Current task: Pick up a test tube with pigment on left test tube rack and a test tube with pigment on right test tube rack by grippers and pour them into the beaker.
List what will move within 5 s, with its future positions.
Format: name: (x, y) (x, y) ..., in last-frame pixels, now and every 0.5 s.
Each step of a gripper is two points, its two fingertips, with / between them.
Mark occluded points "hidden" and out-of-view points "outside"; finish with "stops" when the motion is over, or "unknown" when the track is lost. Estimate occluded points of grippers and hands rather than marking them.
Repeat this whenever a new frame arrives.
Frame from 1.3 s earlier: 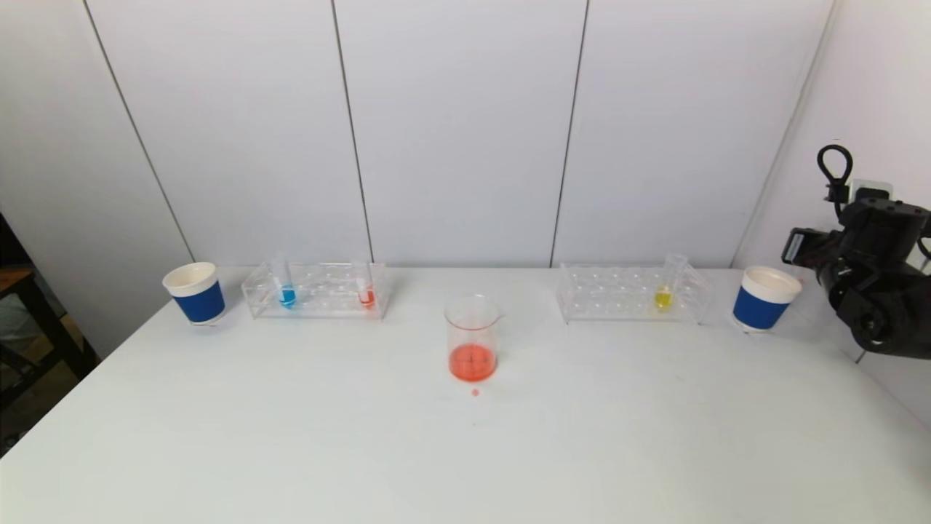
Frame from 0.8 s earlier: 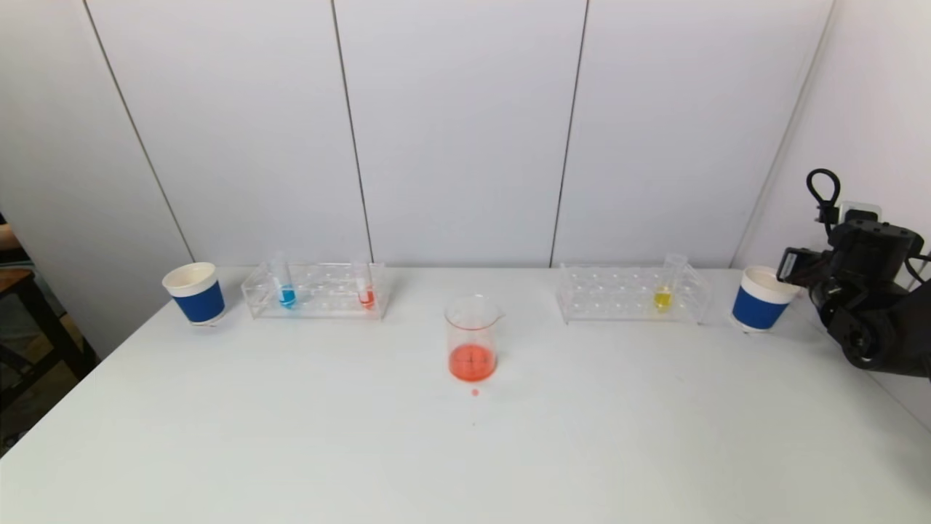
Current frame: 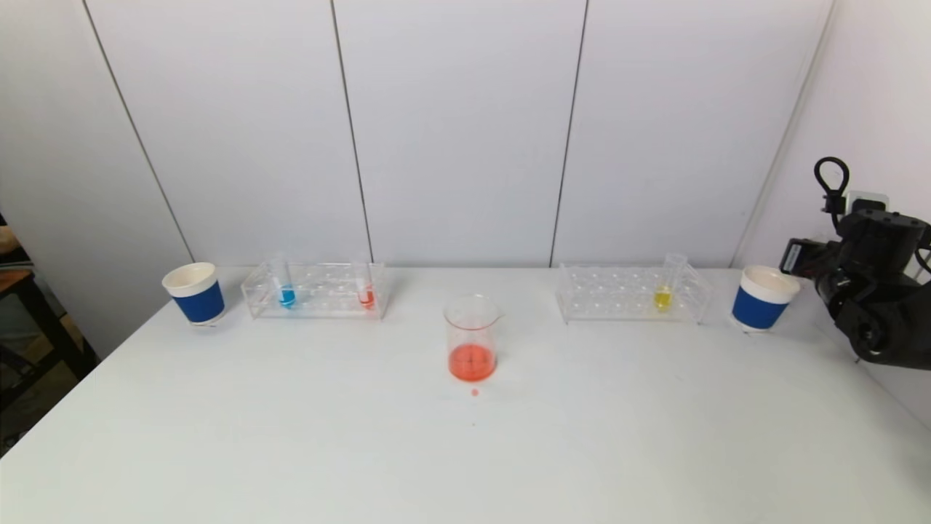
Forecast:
nearly empty test tube with red residue: (815, 272) (811, 264) (807, 256) (802, 248) (789, 255) (780, 263) (774, 273) (773, 277) (773, 280) (774, 282) (774, 287)
robot's right gripper: (808, 239)/(827, 243) (821, 222)/(840, 226) (831, 210)/(851, 213) (811, 216)/(829, 221) (796, 221)/(814, 225) (784, 231)/(801, 236) (779, 246)/(796, 251) (780, 256)/(797, 260) (782, 257)/(799, 261) (782, 256)/(799, 261) (777, 255)/(807, 263)

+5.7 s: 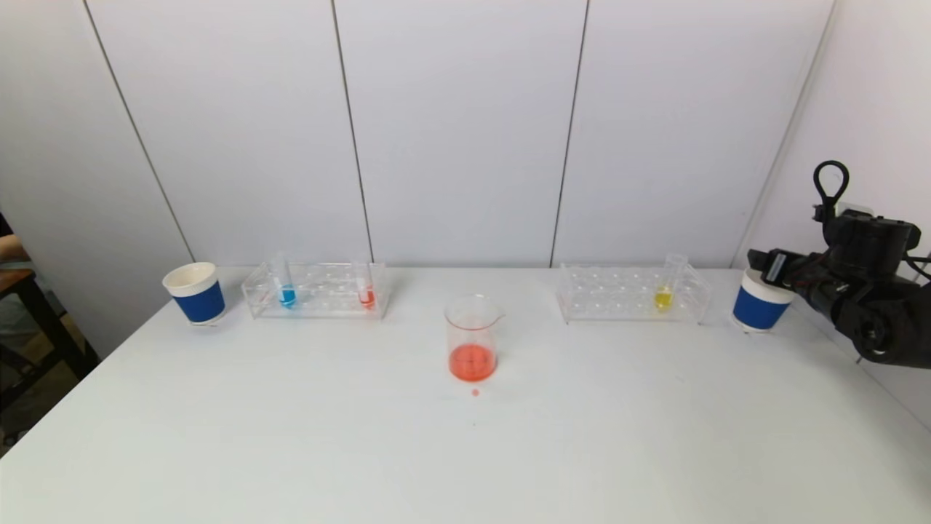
robot's right gripper: (760, 248)/(829, 267) (767, 237)/(838, 256) (799, 203)/(879, 222) (895, 137)/outside outside outside outside outside outside outside outside

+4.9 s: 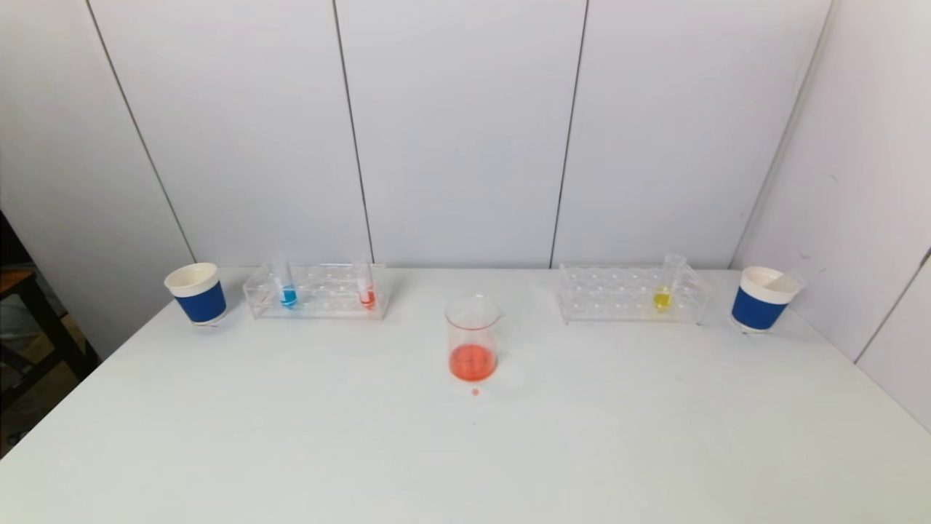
robot's left gripper: outside outside outside outside outside outside outside outside/(77, 53) (60, 108)/(160, 110) (90, 149)/(180, 149) (135, 188)/(207, 190)

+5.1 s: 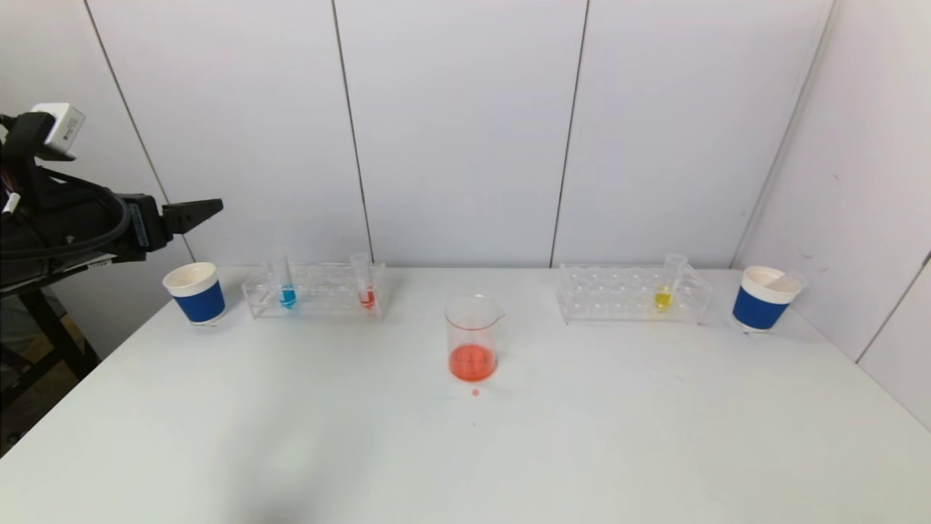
robot's left gripper: (137, 192)/(208, 194) (157, 219)/(216, 226) (178, 247)/(235, 253) (207, 267)/(261, 273) (225, 271)/(277, 278) (234, 270)/(285, 277) (235, 264)/(286, 271) (243, 260)/(293, 267) stops

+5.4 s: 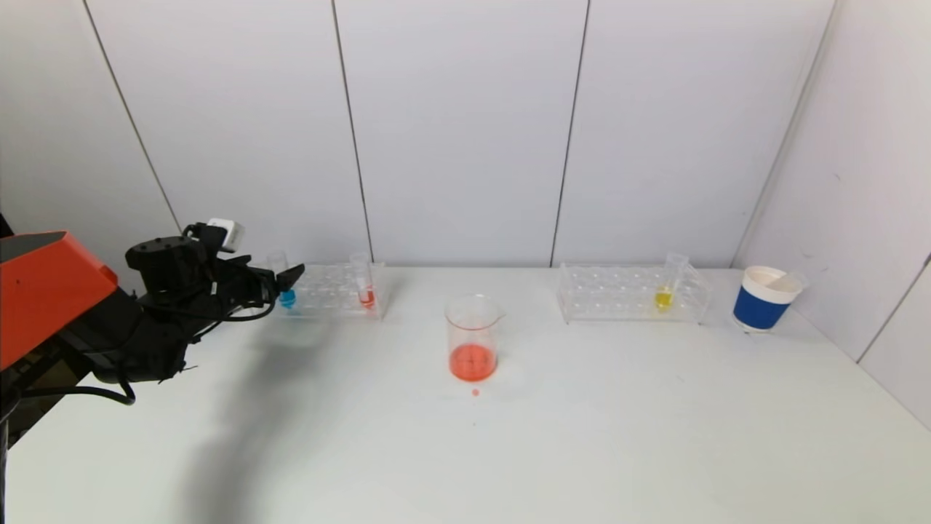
test tube with blue liquid: (284, 281) (284, 281) (284, 281) (284, 281) (283, 280) (282, 279) (282, 279) (282, 278) (279, 270) (273, 260) (268, 248)
robot's left gripper: (246, 253)/(296, 260) (248, 252)/(297, 259) (249, 252)/(298, 259) (248, 253)/(297, 260) (251, 254)/(289, 259) (265, 256)/(276, 258) (265, 257)/(276, 258) (265, 256)/(276, 257) (262, 248)/(273, 250) (256, 235)/(268, 236) (251, 222)/(263, 224)

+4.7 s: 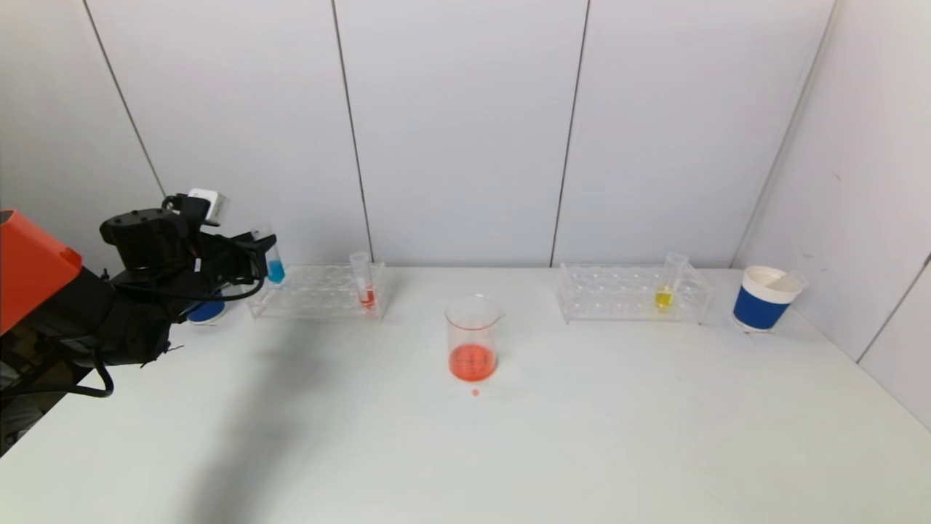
test tube with blue liquid: (271, 255) (265, 242) (255, 220) (255, 195) (276, 183) (305, 186) (338, 201) (361, 215) (376, 226) (396, 231) (403, 234)
robot's left gripper: (253, 230)/(265, 231) (249, 217)/(261, 218) (238, 192)/(250, 193) (235, 161)/(249, 163) (256, 144)/(269, 146) (290, 140)/(304, 146) (330, 158)/(343, 167) (358, 180)/(370, 191) (378, 197)/(388, 210) (407, 196)/(416, 209) (414, 205)/(421, 219)

